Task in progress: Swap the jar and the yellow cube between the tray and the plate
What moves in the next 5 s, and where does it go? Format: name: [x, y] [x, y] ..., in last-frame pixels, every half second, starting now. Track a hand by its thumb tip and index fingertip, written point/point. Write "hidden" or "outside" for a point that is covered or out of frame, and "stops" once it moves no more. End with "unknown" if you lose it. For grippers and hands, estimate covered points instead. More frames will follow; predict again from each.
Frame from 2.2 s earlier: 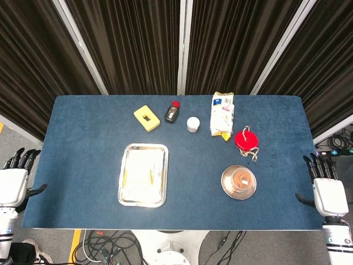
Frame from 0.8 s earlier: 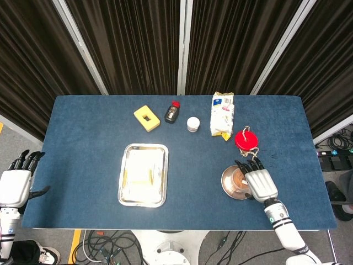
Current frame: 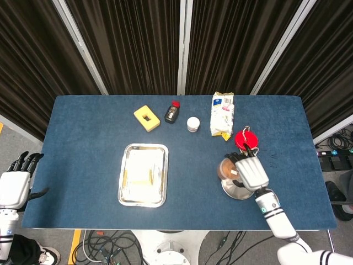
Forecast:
clear jar with brown contents: [228, 169] [200, 159] [187, 156] stops
yellow cube: [141, 175] [141, 175] [141, 175] [141, 175] [141, 175] [141, 175] [141, 175] [149, 177] [172, 186] [191, 192] [195, 192]
left robot hand: [49, 188]/[44, 154] [47, 189]/[42, 155] [48, 189]/[44, 155] [60, 190]/[60, 155] [99, 192]/[105, 157] [129, 190]/[137, 157] [136, 187]/[144, 156] [144, 189]/[153, 157] [167, 197]/[179, 166] [184, 204]/[200, 175] [178, 191]/[194, 161]
right robot hand: [233, 181]/[225, 156] [205, 169]/[194, 146] [193, 167]/[181, 141] [212, 165]/[201, 130] [254, 163]/[255, 123] [279, 163]/[287, 123] [284, 163]/[294, 124] [288, 163]/[300, 123] [297, 163]/[315, 123] [306, 165]/[326, 127] [306, 166]/[326, 128]

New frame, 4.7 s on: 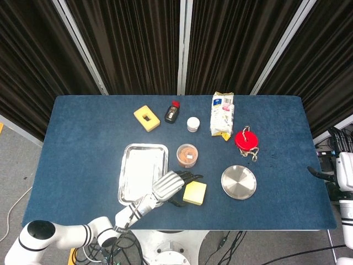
clear jar with brown contents: [187, 156] [187, 156] [187, 156] [187, 156] [187, 157] [180, 157] [146, 161] [145, 167] [148, 169] stops
left robot hand: [185, 205]/[203, 177] [172, 179]/[186, 147] [175, 169]/[189, 139] [184, 170]/[200, 143] [186, 170]/[201, 149] [180, 169]/[191, 149] [147, 172]/[156, 149] [145, 178]/[154, 155] [141, 177]/[151, 148] [96, 173]/[101, 141] [72, 182]/[73, 148]
right robot hand: [308, 167]/[328, 129] [304, 166]/[325, 127] [304, 165]/[324, 127] [305, 165]/[326, 127] [305, 165]/[325, 128] [303, 165]/[323, 127] [295, 165]/[312, 127] [291, 166]/[305, 128] [288, 168]/[299, 129] [258, 179]/[255, 141] [220, 202]/[203, 168]

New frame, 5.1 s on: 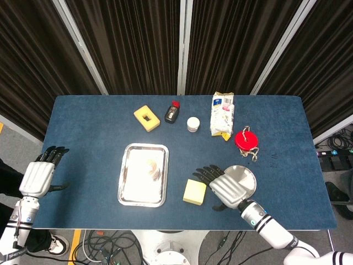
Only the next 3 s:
yellow cube: [195, 192] [195, 192] [195, 189] [224, 181] [243, 180] stops
left robot hand: [69, 184]/[69, 150] [63, 186]/[62, 152] [61, 187]/[59, 153] [62, 189]/[62, 154] [64, 190]/[64, 156] [62, 190]/[62, 156] [51, 194]/[50, 160]
right robot hand: [213, 208]/[192, 174] [202, 209]/[184, 176] [197, 204]/[182, 170] [223, 193]/[213, 158] [240, 191]/[234, 156] [241, 193]/[234, 157] [279, 195]/[279, 158]

